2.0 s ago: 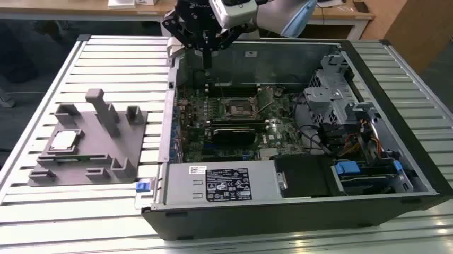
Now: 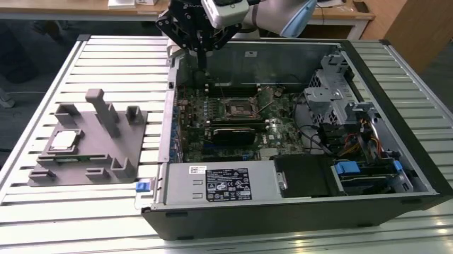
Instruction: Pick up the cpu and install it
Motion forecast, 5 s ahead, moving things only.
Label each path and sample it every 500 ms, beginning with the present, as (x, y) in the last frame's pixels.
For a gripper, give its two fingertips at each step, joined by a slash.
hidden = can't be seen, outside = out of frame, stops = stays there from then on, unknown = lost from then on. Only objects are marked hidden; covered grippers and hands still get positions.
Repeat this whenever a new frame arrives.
gripper: (204, 74)/(204, 74) (203, 74)/(202, 74) (201, 74)/(201, 74) (200, 75)/(200, 75) (199, 75)/(199, 75) (198, 75)/(197, 75) (197, 75)/(196, 75) (195, 75)/(194, 75) stops

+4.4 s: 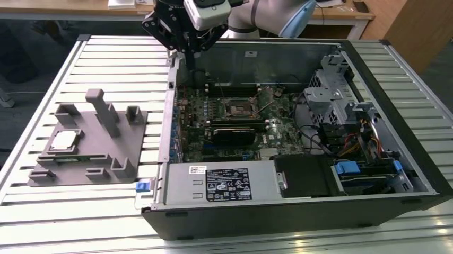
gripper: (193, 75)/(193, 75) (192, 75)/(192, 75) (191, 76)/(191, 76) (190, 76)/(190, 76) (189, 76)/(189, 76) (188, 76)/(188, 76) (187, 76)/(187, 76) (186, 76)/(186, 76) stops

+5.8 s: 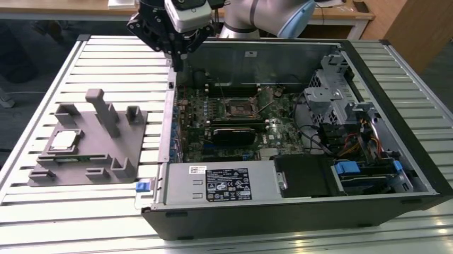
gripper: (181, 77)/(181, 77) (180, 77)/(180, 77) (179, 77)/(179, 77) (178, 77)/(178, 77) (177, 77)/(177, 77) (176, 78)/(176, 78) (175, 78)/(174, 78) (173, 78)/(173, 78) (172, 78)/(171, 78) stops

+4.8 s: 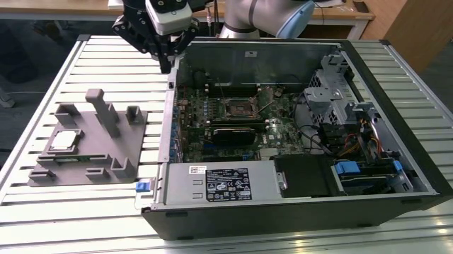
gripper: (170, 78)/(169, 78) (168, 78)/(168, 78) (167, 79)/(166, 79) (164, 79)/(163, 79) (161, 79)/(160, 79) (158, 80)/(158, 80) (155, 80)/(154, 80) (151, 80)/(151, 80) (148, 80)/(147, 80) (144, 81)/(144, 81) (141, 81)/(141, 81)

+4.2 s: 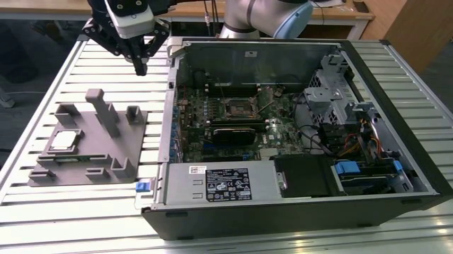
gripper: (146, 81)/(146, 81) (143, 81)/(143, 81) (140, 81)/(140, 81) (136, 82)/(136, 82) (133, 82)/(132, 82) (129, 83)/(129, 83) (124, 83)/(124, 83) (120, 84)/(119, 84) (116, 84)/(115, 84) (112, 85)/(112, 85) (108, 85)/(108, 85)

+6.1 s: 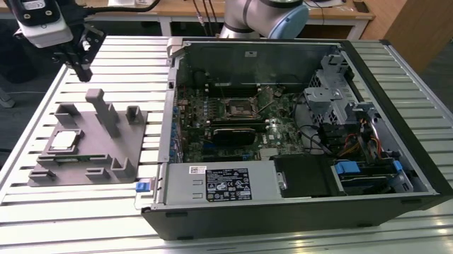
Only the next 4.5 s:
gripper: (93, 86)/(93, 86) (83, 87)/(83, 87) (73, 88)/(72, 88) (62, 89)/(62, 89) (52, 90)/(52, 90) (44, 91)/(44, 91) (38, 92)/(38, 92) (33, 92)/(33, 92) (26, 93)/(26, 93) (25, 94)/(25, 94)

